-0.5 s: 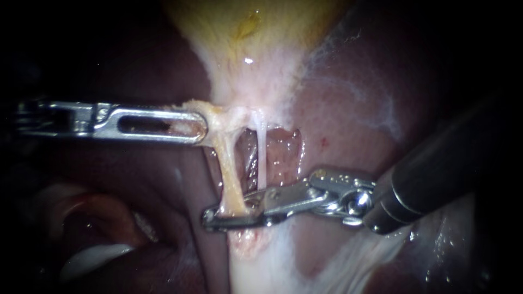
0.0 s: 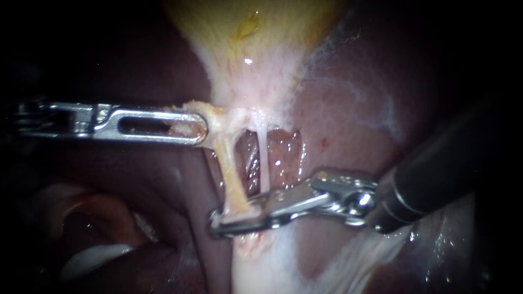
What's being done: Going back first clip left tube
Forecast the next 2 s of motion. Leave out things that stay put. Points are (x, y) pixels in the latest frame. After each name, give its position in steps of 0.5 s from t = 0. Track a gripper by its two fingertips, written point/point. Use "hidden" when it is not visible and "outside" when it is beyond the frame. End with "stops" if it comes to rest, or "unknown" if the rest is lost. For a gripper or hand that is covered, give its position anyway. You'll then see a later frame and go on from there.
yellowish duct: (230, 170) (228, 169) (233, 169) (240, 169) (247, 170)
left gripper: (208, 130)/(204, 124) (208, 130)/(204, 124) (218, 130)/(215, 124) (232, 130)/(228, 125) (246, 131)/(242, 125)
right gripper: (211, 233)/(213, 216) (234, 229)/(238, 190) (260, 220)/(262, 174) (286, 210)/(286, 161) (313, 199)/(311, 148)

